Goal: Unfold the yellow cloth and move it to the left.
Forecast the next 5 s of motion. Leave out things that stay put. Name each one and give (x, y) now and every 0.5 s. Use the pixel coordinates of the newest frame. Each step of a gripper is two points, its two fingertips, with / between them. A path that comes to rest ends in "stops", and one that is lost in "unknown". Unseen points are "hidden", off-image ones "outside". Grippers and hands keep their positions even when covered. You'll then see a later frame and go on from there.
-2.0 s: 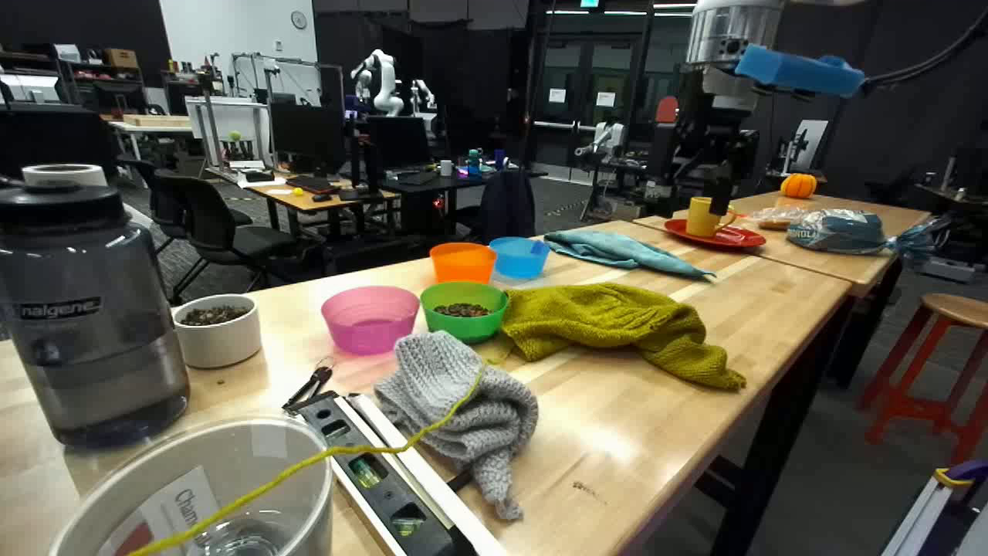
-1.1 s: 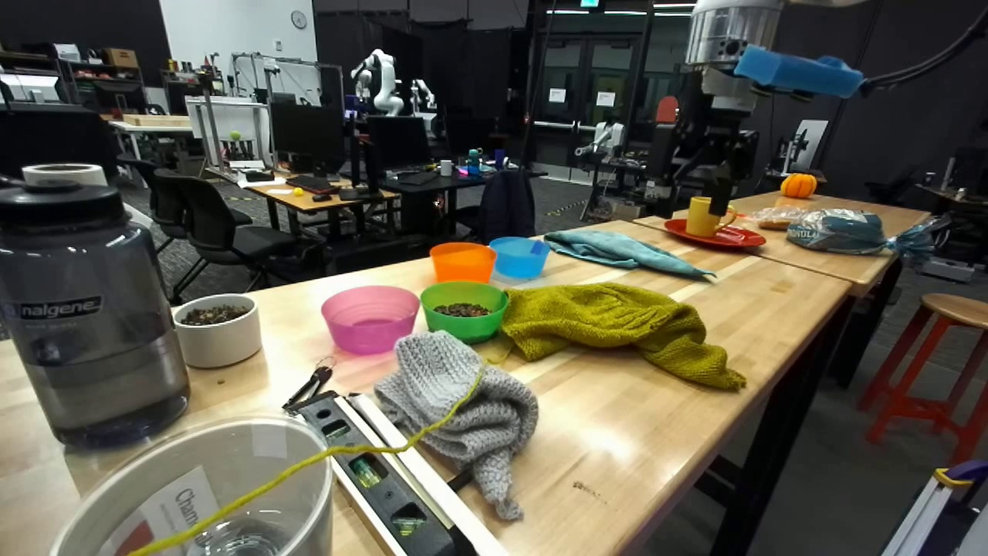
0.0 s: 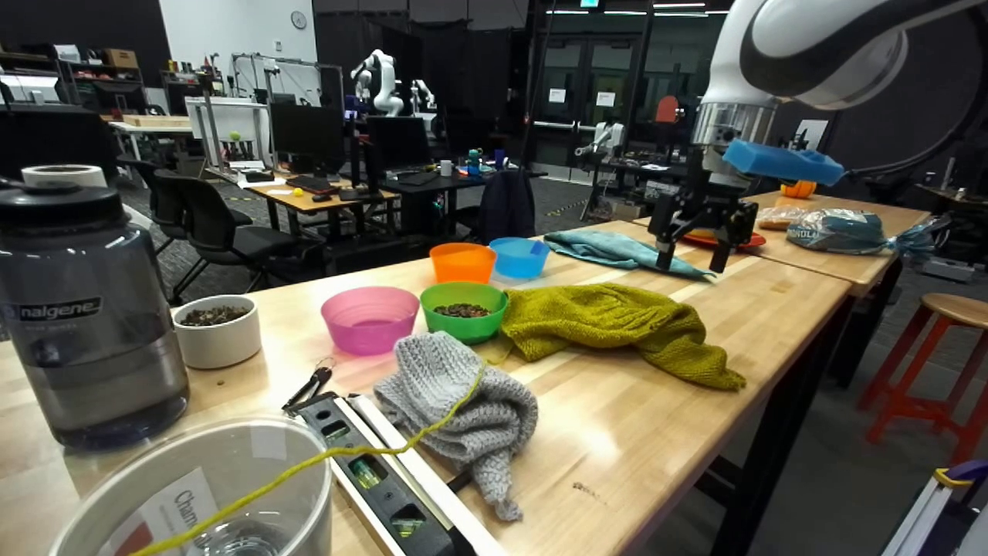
yellow knitted cloth: (616, 324) (616, 324) (616, 324) (616, 324) (619, 323) (645, 307) (666, 276) (675, 264) (683, 255) (686, 268) (687, 280)
gripper: (712, 274)/(664, 272) (703, 296)/(654, 287) (696, 306)/(647, 294) (676, 315)/(642, 304) (658, 301)/(653, 299) (670, 269)/(667, 268) (682, 218)/(680, 218) (697, 172)/(695, 171) (710, 187)/(707, 186) (716, 205)/(696, 201) (700, 208)/(654, 199)

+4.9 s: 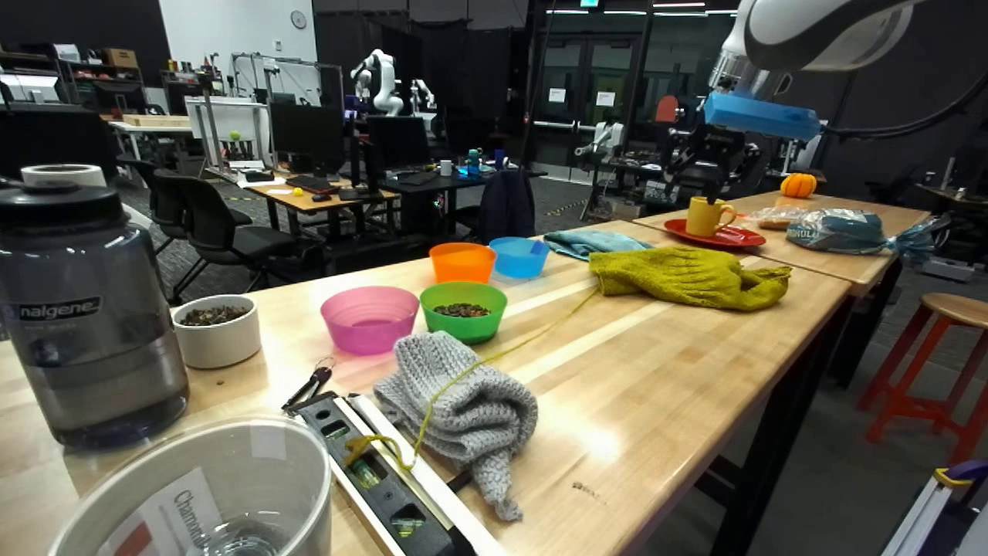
gripper: (706, 204)/(667, 197) (683, 229)/(629, 218) (664, 237)/(613, 231) (666, 236)/(628, 244) (647, 224)/(625, 244) (635, 226)/(634, 253) (632, 224)/(637, 253) (633, 230)/(637, 258) (627, 252)/(629, 279) (619, 267)/(620, 288) (609, 284)/(609, 288)

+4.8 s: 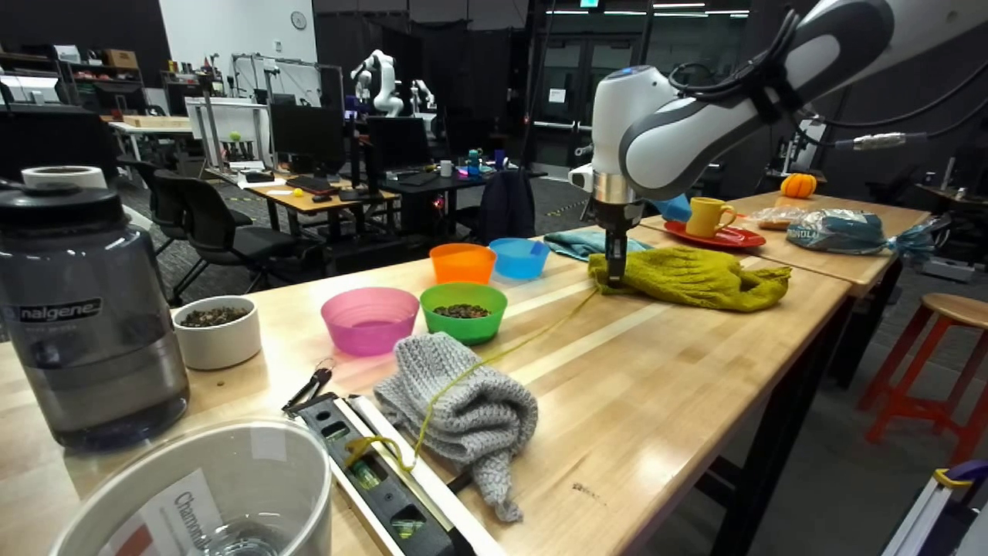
yellow knitted cloth: (687, 280) (666, 287) (645, 293) (623, 309) (618, 316) stops
gripper: (613, 277)/(613, 288) (595, 291)/(595, 292) (572, 304)/(572, 305) (568, 335)/(570, 337) (574, 346)/(590, 355) (593, 296)/(628, 314) (644, 266)/(664, 286) (686, 268)/(696, 289) (688, 277)/(695, 300) (687, 280)/(692, 302) (678, 287)/(682, 306)

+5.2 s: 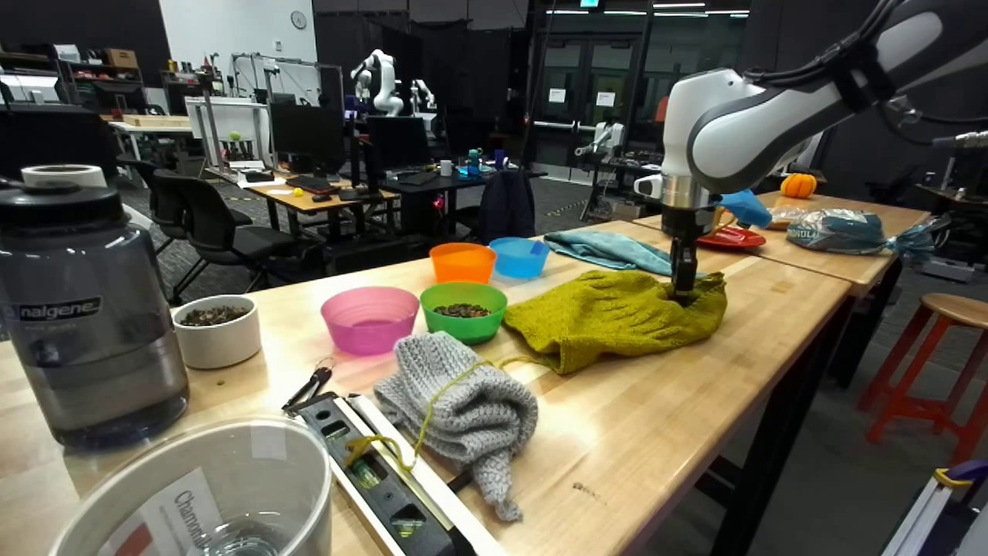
gripper: (676, 290)/(679, 307) (676, 292)/(676, 294) (685, 290)/(685, 292) (696, 296)/(695, 299) (697, 279)/(687, 296) (691, 266)/(672, 287) (671, 257)/(658, 269) (667, 273)/(667, 273) (685, 286)/(685, 286) (700, 296)/(700, 296) (697, 297)/(696, 297)

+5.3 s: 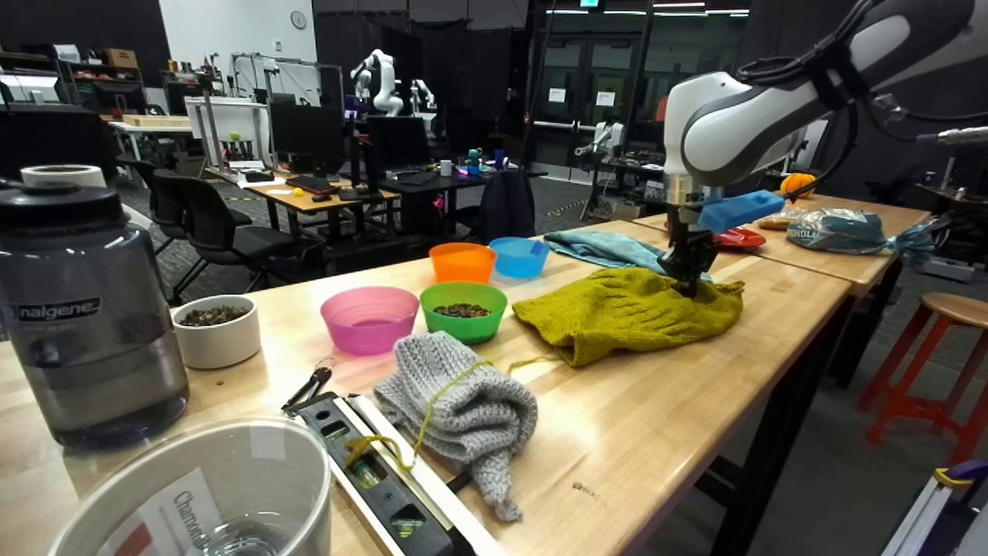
gripper: (688, 299)/(687, 299) (675, 289)/(674, 289) (668, 281)/(668, 281) (667, 279)/(667, 280) (668, 277)/(667, 278) (675, 276)/(675, 276) (671, 247)/(670, 248) (618, 244)/(618, 244) (578, 265)/(578, 265) (581, 306)/(581, 306) (592, 339)/(592, 339)

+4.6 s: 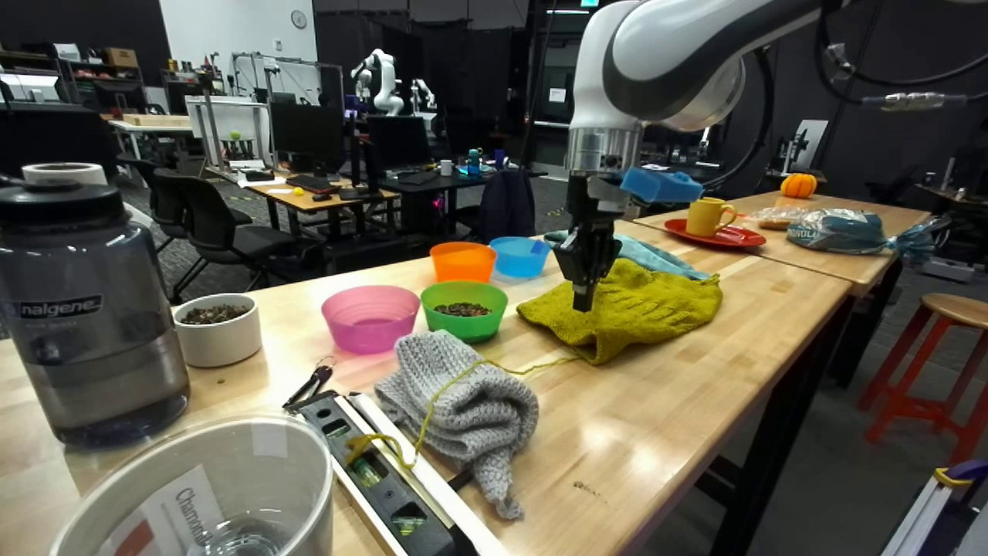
yellow knitted cloth: (619, 309) (619, 310) (619, 310) (619, 310) (619, 311) (619, 312) (619, 313) (617, 319) (618, 328) stops
gripper: (582, 312)/(582, 312) (595, 345)/(595, 345) (591, 368)/(590, 368) (568, 386)/(567, 386) (577, 358)/(576, 358) (602, 344)/(602, 344) (621, 352)/(620, 352) (597, 367)/(597, 367) (590, 379)/(589, 379) (602, 349)/(601, 349) (624, 314)/(610, 323)

